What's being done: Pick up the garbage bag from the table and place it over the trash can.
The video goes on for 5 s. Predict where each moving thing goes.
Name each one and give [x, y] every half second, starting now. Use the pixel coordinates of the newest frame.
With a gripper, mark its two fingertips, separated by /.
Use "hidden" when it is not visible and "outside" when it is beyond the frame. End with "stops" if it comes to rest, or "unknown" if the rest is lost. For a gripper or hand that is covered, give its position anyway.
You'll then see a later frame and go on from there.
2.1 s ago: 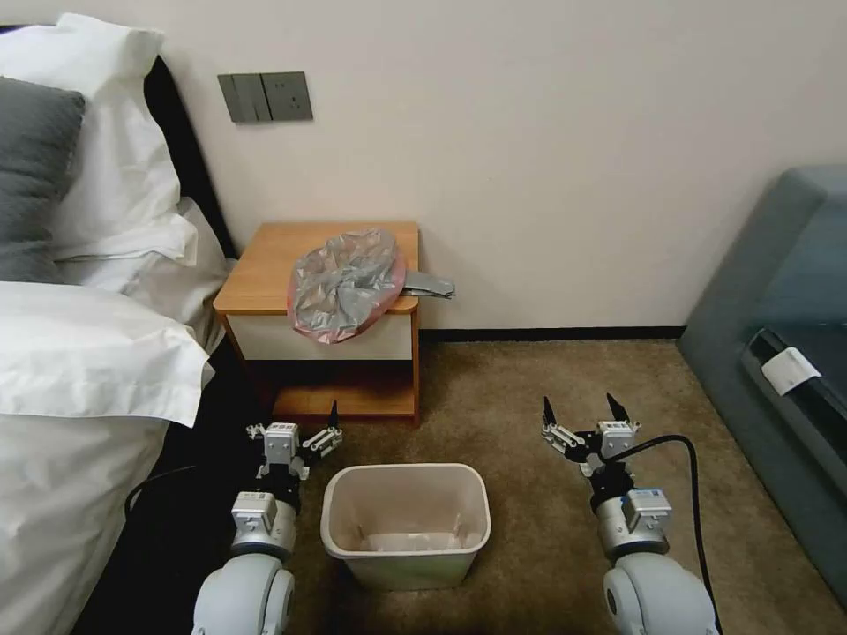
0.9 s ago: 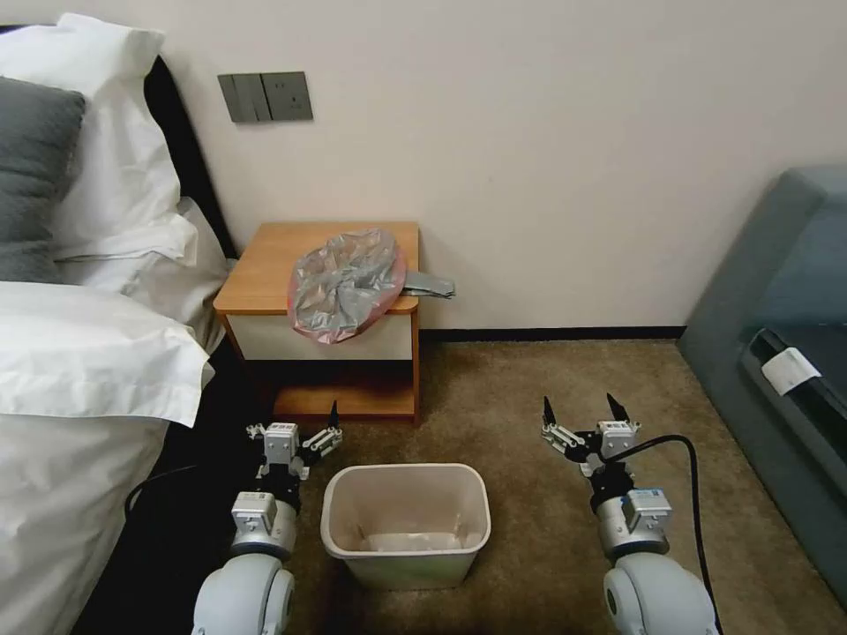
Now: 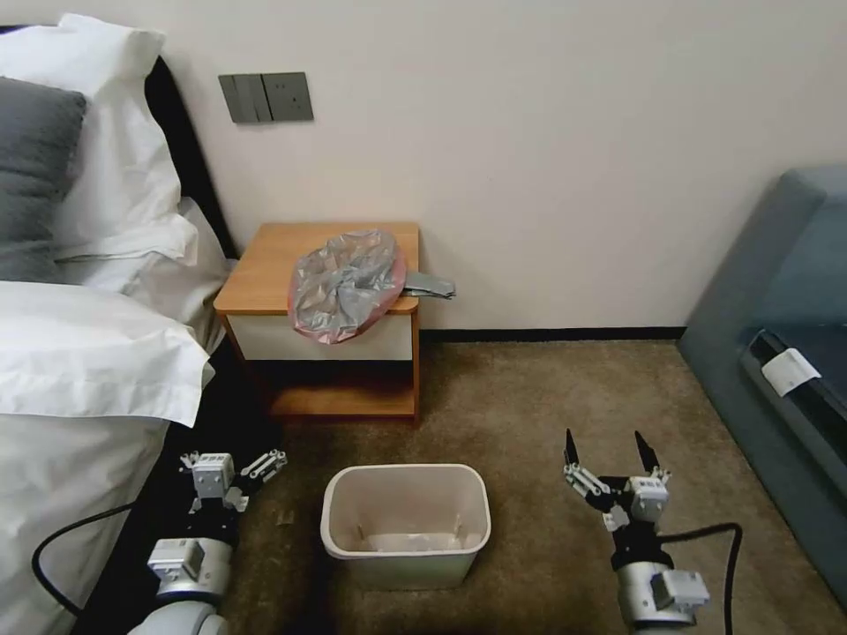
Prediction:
gray garbage bag with pink rim: [352, 284] [352, 284] [352, 284] [352, 284] [352, 284] [352, 284] [353, 291] [355, 309] [356, 355] [357, 421] [354, 465]
robot's left gripper: [214, 421]/[280, 420] [214, 418]/[281, 417] [216, 418]/[283, 418] [210, 409]/[280, 408] [206, 406]/[277, 404] [207, 406]/[277, 404] [211, 404]/[279, 403] [214, 407]/[282, 406] [214, 411]/[283, 410] [210, 421]/[280, 420] [204, 422]/[273, 420]
robot's right gripper: [637, 437]/[570, 434] [602, 392]/[546, 387] [530, 357]/[503, 334] [474, 328]/[464, 296] [447, 302]/[440, 266] [437, 293]/[432, 269] [437, 287]/[436, 283] [440, 310]/[440, 310] [440, 342]/[440, 342] [423, 384]/[423, 384] [423, 422]/[423, 422]

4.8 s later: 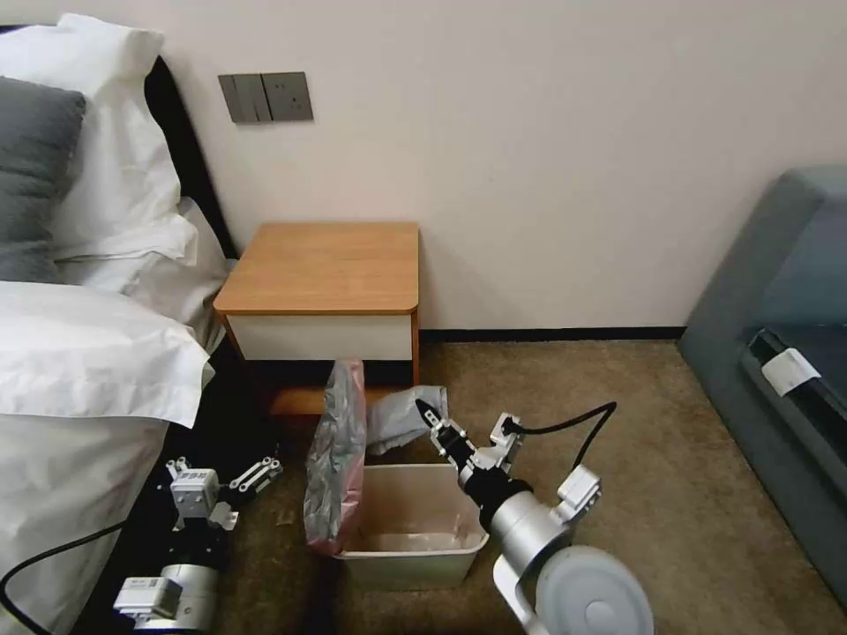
gray garbage bag with pink rim: [355, 447] [354, 485] [356, 510] [363, 508] [365, 507] [365, 505] [362, 506] [354, 509] [350, 512] stops
robot's left gripper: [205, 422]/[275, 421] [210, 422]/[277, 420] [227, 408]/[288, 405] [236, 405]/[296, 403] [239, 394]/[299, 393] [239, 392]/[298, 391] [245, 392]/[302, 390] [247, 394]/[302, 389] [251, 394]/[306, 389] [245, 393]/[303, 390] [256, 424]/[318, 424]
robot's right gripper: [420, 408]/[420, 408] [432, 441]/[432, 440] [448, 481]/[448, 481] [456, 483]/[448, 476] [470, 491]/[442, 472] [477, 492]/[440, 470] [480, 495]/[437, 476] [469, 495]/[427, 477] [497, 487]/[455, 468] [504, 467]/[463, 445] [509, 464]/[470, 440]

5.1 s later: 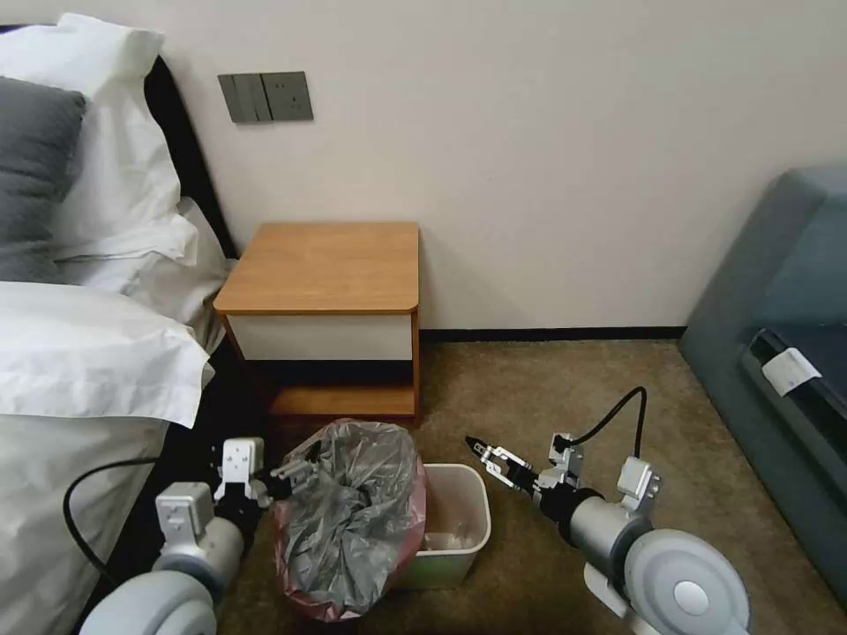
gray garbage bag with pink rim: [349, 516] [351, 516] [355, 516] [365, 515] [369, 512] [369, 507] [368, 469] [369, 445] [371, 438] [371, 434] [372, 430]
beige plastic trash can: [405, 524] [405, 524] [405, 524] [405, 524] [405, 523] [405, 523] [408, 476] [412, 447] [415, 443] stops
robot's left gripper: [258, 444]/[320, 442] [285, 479]/[345, 476] [297, 483]/[355, 481] [308, 489]/[363, 488] [317, 489]/[368, 488] [333, 489]/[355, 488] [343, 451]/[347, 451] [338, 409]/[342, 409] [342, 402]/[346, 402] stops
robot's right gripper: [510, 464]/[470, 440] [513, 465]/[473, 441] [514, 466]/[475, 441] [520, 464]/[481, 439] [524, 464]/[485, 438] [526, 463]/[486, 437] [519, 444]/[478, 422] [486, 390]/[438, 398] [461, 366]/[415, 390] [432, 370]/[399, 386] [416, 372]/[407, 377]

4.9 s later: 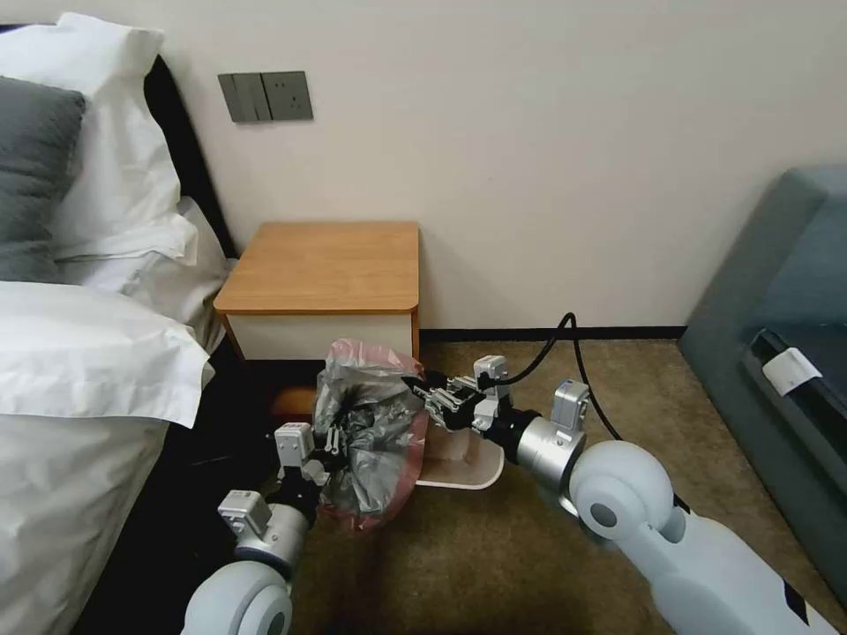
gray garbage bag with pink rim: [371, 431] [377, 427] [402, 422] [404, 420] [404, 418] [402, 413] [400, 409] [398, 404] [396, 400] [394, 396] [392, 388]
beige plastic trash can: [418, 438] [416, 435] [422, 439] [420, 436] [417, 432] [415, 426] [412, 420] [410, 415] [409, 411] [408, 406] [404, 399]
robot's left gripper: [341, 399]/[346, 399] [339, 400]/[343, 400] [345, 399]/[349, 399] [344, 394]/[348, 394] [339, 397]/[343, 396] [328, 384]/[332, 383] [332, 383]/[336, 382] [332, 384]/[337, 383] [331, 380]/[335, 379] stops
robot's right gripper: [418, 372]/[405, 378] [432, 351]/[432, 351] [472, 340]/[472, 340] [490, 346]/[490, 346] [501, 339]/[484, 341] [489, 384]/[448, 370] [475, 426]/[432, 394] [475, 426]/[431, 392] [456, 419]/[417, 388] [428, 408]/[411, 397] [423, 395]/[423, 394]

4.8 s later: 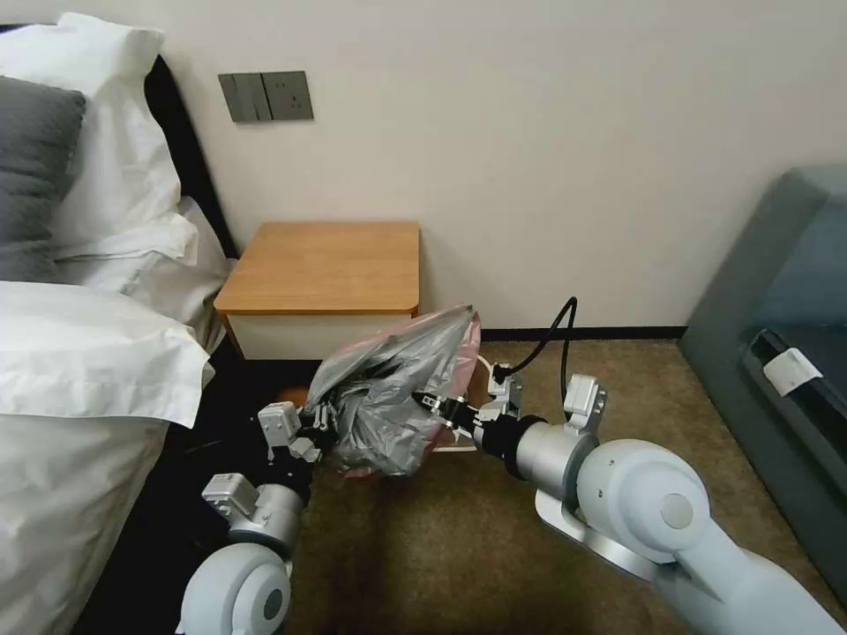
gray garbage bag with pink rim: [393, 393] [391, 380] [387, 371] [387, 370] [389, 370] [388, 370] [385, 373] [380, 376] [379, 378] [375, 382] [372, 383]
beige plastic trash can: [408, 403] [398, 391] [387, 381] [384, 379] [383, 378] [382, 378] [380, 378] stops
robot's left gripper: [329, 377]/[334, 376] [318, 378]/[321, 376] [302, 371]/[306, 370] [297, 372]/[300, 370] [302, 371]/[305, 370] [302, 369]/[306, 367] [297, 375]/[300, 373] stops
robot's right gripper: [420, 399]/[417, 397] [440, 390]/[439, 390] [463, 381]/[463, 381] [469, 371]/[469, 371] [470, 372]/[470, 371] [469, 385]/[464, 382] [491, 396]/[459, 385] [504, 410]/[458, 393] [505, 425]/[460, 404] [508, 421]/[465, 400] [510, 423]/[464, 407]

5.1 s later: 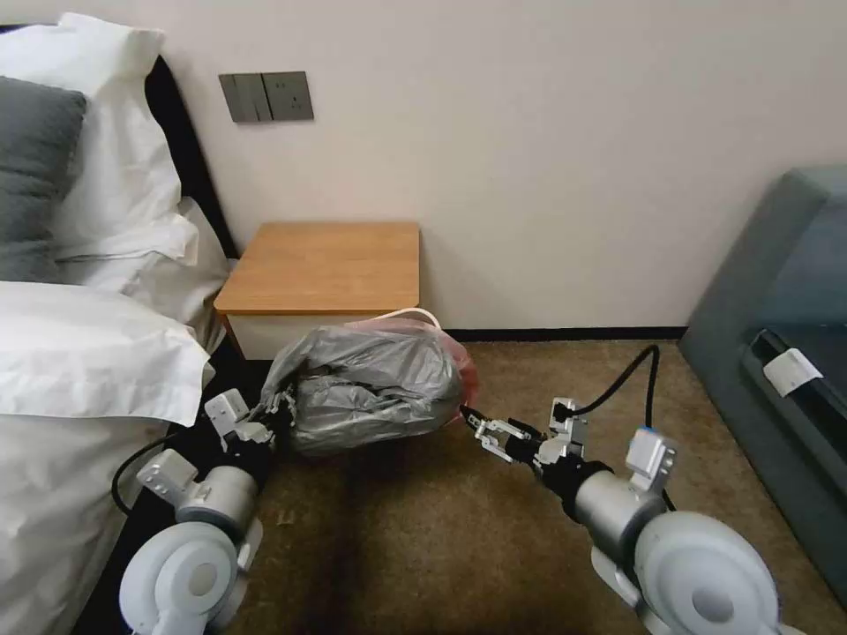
gray garbage bag with pink rim: [372, 384] [382, 384] [392, 384] [400, 384] [404, 386] [408, 388] [411, 387] [407, 383] [393, 389] [394, 401] [394, 407]
beige plastic trash can: [373, 376] [382, 375] [390, 375] [398, 376] [403, 381] [407, 387] [410, 387] [406, 381] [397, 388] [401, 405] [402, 411]
robot's left gripper: [291, 374]/[294, 373] [314, 375]/[316, 374] [322, 372]/[325, 371] [323, 371]/[325, 369] [325, 375]/[327, 373] [332, 381]/[335, 380] [335, 374]/[337, 372] [332, 373]/[335, 371] [320, 374]/[323, 373] [327, 376]/[331, 376] [328, 378]/[332, 378]
robot's right gripper: [511, 423]/[464, 409] [500, 354]/[470, 356] [494, 358]/[473, 362] [487, 350]/[479, 350] [488, 331]/[488, 331] [494, 318]/[494, 318] [503, 348]/[503, 348] [518, 349]/[512, 348] [552, 335]/[523, 342] [453, 367]/[426, 417] [380, 396]/[376, 408]

